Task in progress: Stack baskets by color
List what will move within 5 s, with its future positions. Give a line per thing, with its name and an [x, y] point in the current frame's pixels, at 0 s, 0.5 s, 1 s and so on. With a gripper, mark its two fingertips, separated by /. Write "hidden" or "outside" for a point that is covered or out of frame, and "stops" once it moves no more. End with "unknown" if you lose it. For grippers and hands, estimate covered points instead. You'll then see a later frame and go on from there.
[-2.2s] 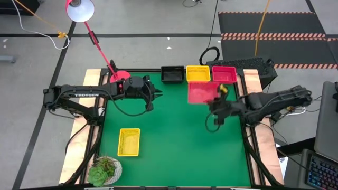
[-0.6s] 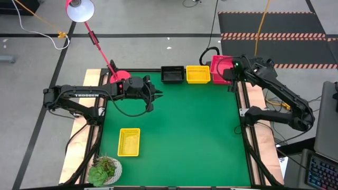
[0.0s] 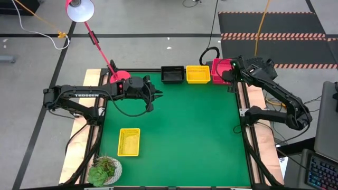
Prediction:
robot's left gripper: [163, 93]/[163, 96] [164, 93]/[164, 95] [164, 93]/[164, 96] [164, 93]/[164, 96] [164, 93]/[164, 96] [164, 93]/[164, 95] [164, 93]/[164, 95] [164, 93]/[164, 95] [164, 93]/[164, 95] [156, 103]/[156, 106] [142, 129]/[140, 134]
robot's right gripper: [227, 75]/[227, 75] [228, 76]/[228, 76] [227, 76]/[228, 75] [227, 78]/[227, 77] [228, 77]/[228, 74] [221, 84]/[222, 81] [223, 87]/[223, 87] [226, 82]/[226, 81] [225, 82]/[225, 82] [212, 88]/[212, 88] [195, 119]/[195, 119]

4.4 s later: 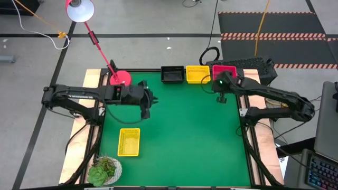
yellow plastic basket: [129, 142] [129, 142] [129, 142] [129, 142] [133, 144] [135, 146] [135, 145] [138, 142] [141, 140] [145, 139] [146, 139]
robot's left gripper: [158, 99]/[159, 102] [145, 126]/[145, 130] [127, 130]/[122, 135] [124, 136]/[118, 139] [124, 141]/[121, 143] [130, 141]/[126, 143] [128, 141]/[125, 142] [132, 141]/[132, 141] [136, 138]/[133, 141] stops
robot's right gripper: [217, 85]/[217, 85] [197, 111]/[197, 111] [194, 135]/[194, 135] stops

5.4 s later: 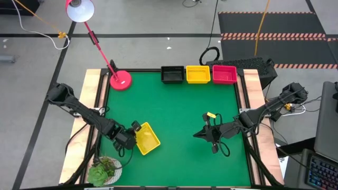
yellow plastic basket: [146, 139] [156, 123] [168, 105] [181, 99] [186, 100] [185, 100] [186, 101] [187, 102] [188, 103] stops
robot's left gripper: [136, 138]/[135, 139] [147, 128]/[147, 128] [160, 110]/[160, 110] [174, 106]/[174, 106] [177, 107]/[177, 107] [177, 107]/[177, 108] [180, 110]/[180, 110] [181, 111]/[181, 111] [182, 111]/[182, 113] [171, 104]/[171, 113] [158, 99]/[159, 104]
robot's right gripper: [193, 135]/[193, 135] [190, 123]/[190, 123] [183, 124]/[183, 124] [185, 118]/[185, 117] [188, 114]/[190, 110] [189, 112]/[190, 109] [189, 112]/[189, 111] [189, 112]/[189, 111] [189, 112]/[189, 111] [191, 113]/[191, 113] [195, 114]/[195, 114]

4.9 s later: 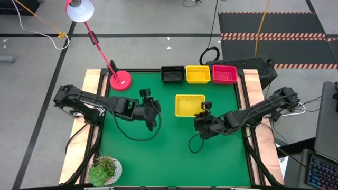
yellow plastic basket: [190, 106] [194, 87] [197, 69] [197, 63] [197, 65] [197, 67] [199, 69] [199, 69] [199, 70] stops
robot's left gripper: [159, 101]/[160, 106] [156, 91]/[157, 96] [159, 93]/[160, 97] [155, 92]/[157, 96] stops
robot's right gripper: [194, 114]/[194, 114] [198, 96]/[198, 96] [201, 78]/[201, 78] [201, 72]/[201, 72] [199, 72]/[199, 72] [200, 73]/[200, 73] [202, 75]/[202, 75] stops

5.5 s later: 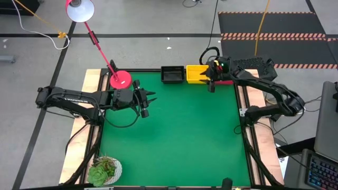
robot's left gripper: [156, 93]/[157, 98] [156, 91]/[157, 96] [159, 96]/[159, 97] [159, 105]/[159, 105] [155, 104]/[155, 105] [148, 104]/[148, 105] [147, 109]/[147, 109] [142, 110]/[142, 110] [137, 109]/[137, 109] stops
robot's right gripper: [199, 78]/[200, 73] [194, 94]/[194, 92] [199, 111]/[199, 111] [205, 115]/[205, 115] [207, 117]/[207, 117] [207, 119]/[207, 119] [207, 118]/[207, 118] [208, 116]/[208, 116] [210, 116]/[210, 116] stops

